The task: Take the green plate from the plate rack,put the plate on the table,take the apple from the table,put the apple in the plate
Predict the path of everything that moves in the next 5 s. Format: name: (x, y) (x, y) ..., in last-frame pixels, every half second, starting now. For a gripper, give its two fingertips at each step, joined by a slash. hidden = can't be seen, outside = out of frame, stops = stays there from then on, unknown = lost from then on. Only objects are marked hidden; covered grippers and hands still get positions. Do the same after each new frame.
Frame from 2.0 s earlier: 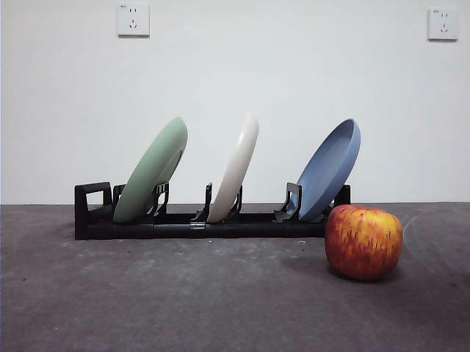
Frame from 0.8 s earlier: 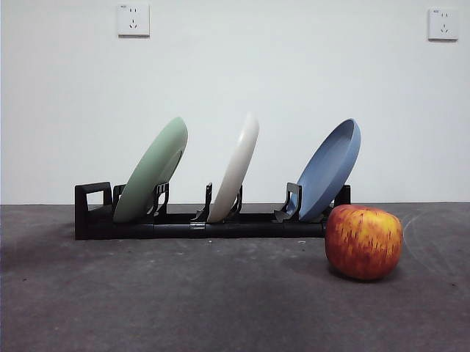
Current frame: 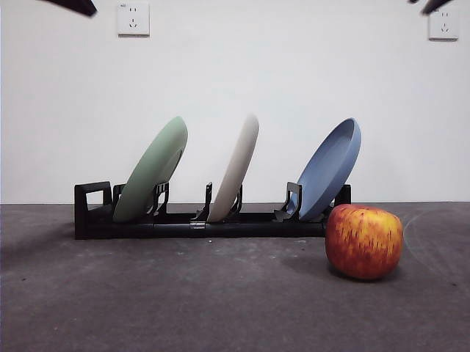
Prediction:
green plate: (151, 170) (151, 170) (151, 170) (151, 169) (155, 166) (189, 48) hidden (44, 62) (136, 203) (174, 256) (182, 263)
left gripper: (93, 15)/(132, 0) (101, 44)/(148, 11) (138, 99)/(182, 80) (157, 132)/(196, 121) (174, 128)/(188, 130) outside outside (65, 28)/(70, 26) (183, 196)/(189, 189) (236, 277)/(241, 264) (240, 213)/(275, 219)
right gripper: (410, 2)/(424, 13) (369, 0)/(422, 37) (369, 0)/(422, 37) (369, 0)/(423, 38) (370, 0)/(426, 39) (370, 0)/(426, 39) (369, 0)/(424, 38) (371, 0)/(430, 41) (372, 0)/(434, 41) stops

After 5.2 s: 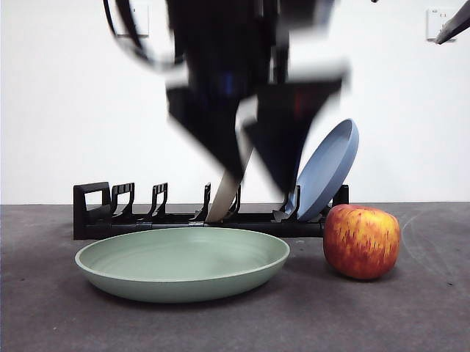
red-yellow apple: (363, 242) (363, 242) (363, 242) (365, 242) (331, 188) (243, 111) (192, 166) (196, 230) (196, 237) stops
right gripper: (375, 1)/(436, 43) (381, 2)/(449, 52) (359, 69)/(431, 118) (335, 207)/(413, 221) (296, 185)/(365, 199) (209, 104)/(275, 127) (154, 167)/(226, 174) (160, 237)/(231, 229) (161, 245)/(232, 237) (156, 242)/(236, 236) (148, 187)/(235, 191)

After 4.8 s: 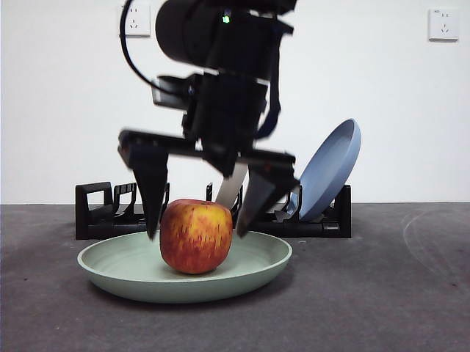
right gripper: (151, 239)/(240, 236) (142, 100)/(225, 117) outside (415, 0)/(441, 31) (408, 11)/(417, 17) (397, 7)/(407, 12) (397, 7)/(407, 12) (397, 7)/(407, 12) (397, 7)/(407, 12) (398, 8)/(408, 12) (424, 34)/(436, 38)

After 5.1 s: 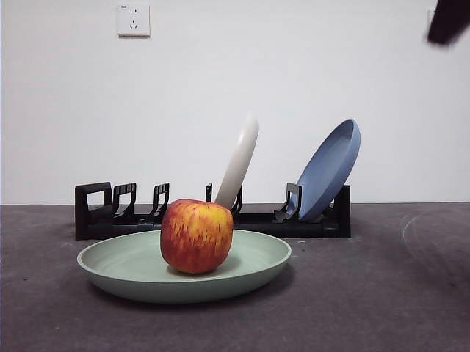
right gripper: (430, 40)/(443, 45) (362, 156)/(369, 166) outside outside outside outside outside outside outside outside outside

